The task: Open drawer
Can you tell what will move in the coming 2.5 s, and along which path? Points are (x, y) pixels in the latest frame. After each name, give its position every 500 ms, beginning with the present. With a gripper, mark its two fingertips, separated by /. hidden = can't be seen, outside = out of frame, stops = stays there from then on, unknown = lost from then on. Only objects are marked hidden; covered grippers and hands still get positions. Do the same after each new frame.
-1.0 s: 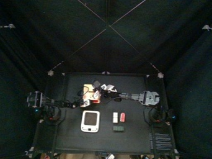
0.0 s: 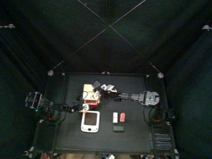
wooden drawer with red front: (91, 101) (91, 104) (91, 105) stops
robot's left gripper: (90, 108)/(94, 108) (90, 111)/(93, 111) (90, 113)/(93, 113) (90, 113)/(93, 113) (89, 114)/(93, 113) (89, 115)/(93, 115)

